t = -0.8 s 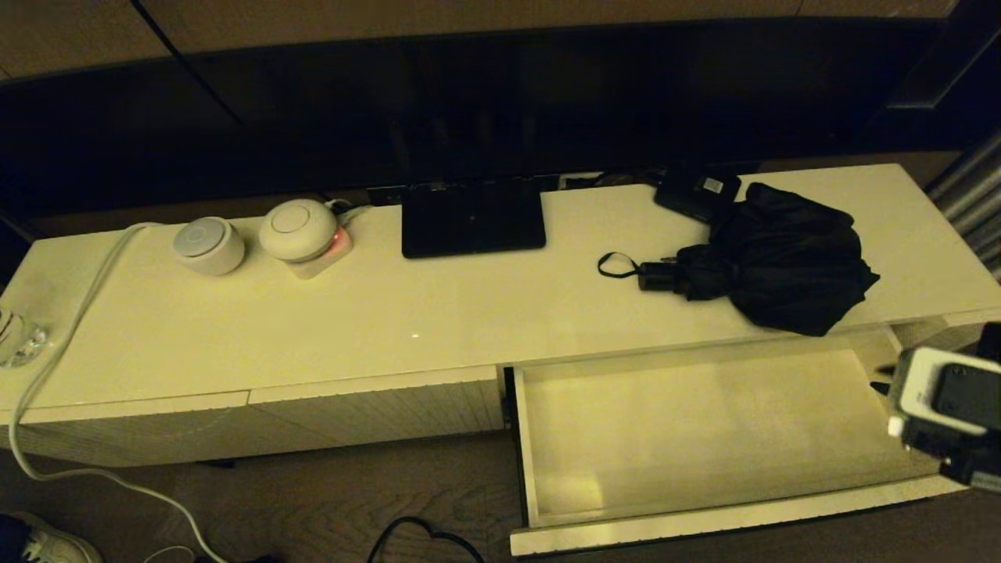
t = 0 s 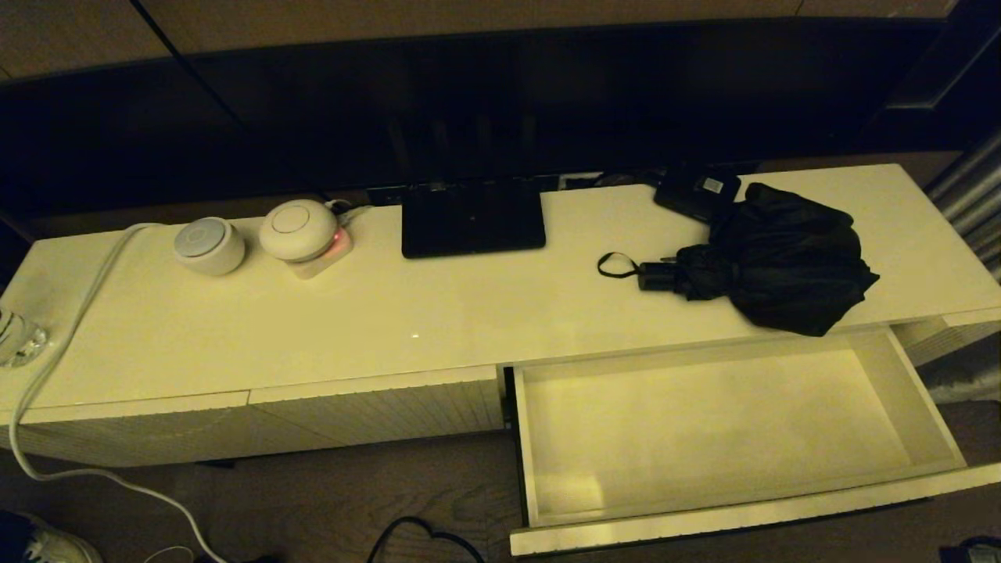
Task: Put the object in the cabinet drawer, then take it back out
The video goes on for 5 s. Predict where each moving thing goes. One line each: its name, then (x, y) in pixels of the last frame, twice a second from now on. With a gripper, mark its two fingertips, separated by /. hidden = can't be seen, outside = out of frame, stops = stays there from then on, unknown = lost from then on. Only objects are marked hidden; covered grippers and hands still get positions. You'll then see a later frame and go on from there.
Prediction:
white cabinet drawer: (726, 433) (726, 433) (726, 433) (726, 433) (723, 425) (714, 403) (702, 371) (691, 340) (682, 317) (680, 314) (679, 310)
robot's right gripper: outside outside outside outside (803, 531)/(802, 529) (788, 485)/(788, 483) (794, 442)/(794, 440) (776, 396)/(776, 394) (767, 371)/(768, 369) (769, 358)/(770, 356) (834, 426)/(835, 424)

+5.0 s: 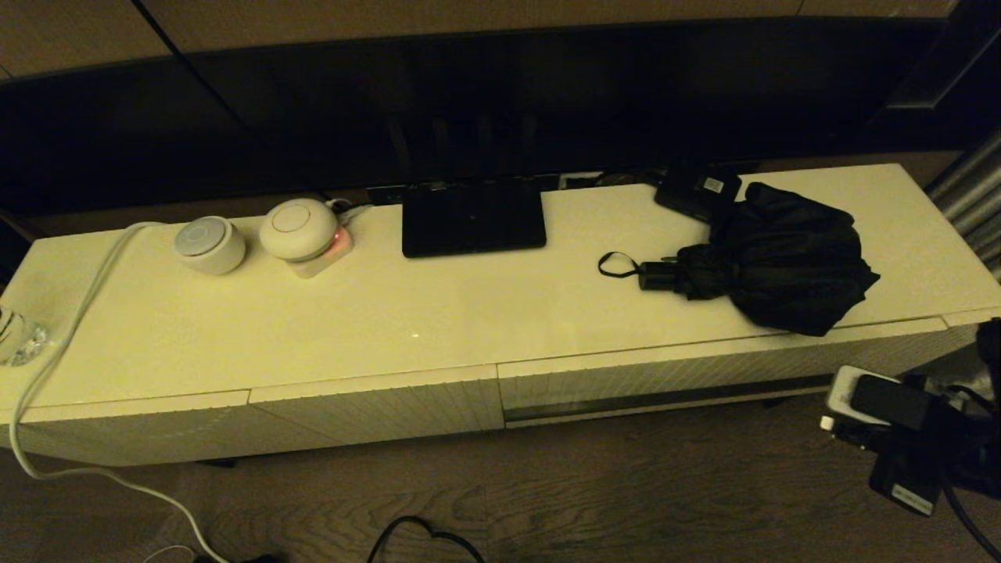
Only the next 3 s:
robot's right gripper: (834, 426)/(835, 424) (991, 453)/(993, 451) outside outside outside outside outside

